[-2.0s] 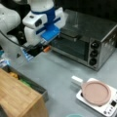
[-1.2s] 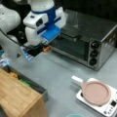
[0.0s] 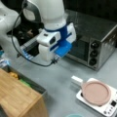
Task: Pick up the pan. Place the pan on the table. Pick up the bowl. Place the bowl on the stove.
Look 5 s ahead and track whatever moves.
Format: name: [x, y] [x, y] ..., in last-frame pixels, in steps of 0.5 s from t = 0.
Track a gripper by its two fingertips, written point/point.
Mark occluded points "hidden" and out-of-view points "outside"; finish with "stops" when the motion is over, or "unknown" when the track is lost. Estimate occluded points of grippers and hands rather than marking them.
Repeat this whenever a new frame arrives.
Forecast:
gripper: [56, 62]/[67, 53] [59, 66]/[70, 56] [62, 72]/[72, 62] [65, 75]/[74, 66] [66, 78]/[76, 68] [69, 81]/[79, 71] [71, 84]/[80, 74] [71, 86]/[80, 76] [72, 87]/[81, 77] [72, 87]/[81, 77] [73, 86]/[81, 76]

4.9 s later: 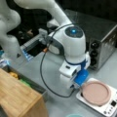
pink pan with white handle: [94, 92] [94, 92] [94, 92] [94, 91] [93, 87] [92, 84] [90, 83] [84, 81] [75, 78] [67, 77] [63, 80]
gripper: [73, 86]/[81, 76] [75, 83]/[79, 78] [76, 82]/[78, 80] [76, 81]/[78, 79] [75, 77]/[77, 74] [73, 74]/[75, 71] [72, 73]/[74, 71] [67, 71]/[69, 68] [58, 67]/[60, 65] [52, 67]/[54, 65] [48, 70]/[51, 68]

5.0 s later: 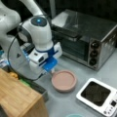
pink pan with white handle: [63, 80] [63, 84] [65, 85] [65, 85] stops
gripper: [48, 70]/[51, 68] [49, 76]/[51, 74] [50, 77]/[52, 75] [50, 78]/[53, 75] [47, 80]/[55, 73] [48, 80]/[56, 72] [46, 76]/[56, 68] [46, 72]/[55, 64] [49, 68]/[58, 59] [52, 63]/[62, 53] [56, 61]/[66, 51]

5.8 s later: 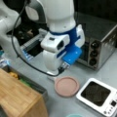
gripper: [63, 71]/[75, 60] [61, 86]/[73, 73] [57, 109]/[68, 92] outside/[68, 109] outside outside outside outside outside outside outside

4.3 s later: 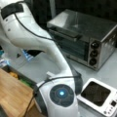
light green bowl: [75, 115] [75, 115] hidden hidden hidden hidden [80, 115] [83, 115] [86, 113] [85, 109] [92, 103]
gripper: outside outside outside outside outside outside outside outside outside outside [83, 113]/[83, 113]

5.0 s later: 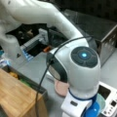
light green bowl: [92, 103] [101, 97] [105, 93] [105, 93] [105, 92] [105, 91] [103, 90] [102, 89] stops
gripper: [83, 113]/[83, 113] [91, 105]/[91, 104] [96, 98]/[96, 98] [99, 94]/[99, 94] [97, 96]/[97, 95] [96, 97]/[96, 96] [91, 99]/[93, 97] [88, 104]/[95, 94] [87, 105]/[96, 92] [87, 104]/[97, 92] [88, 104]/[97, 91]

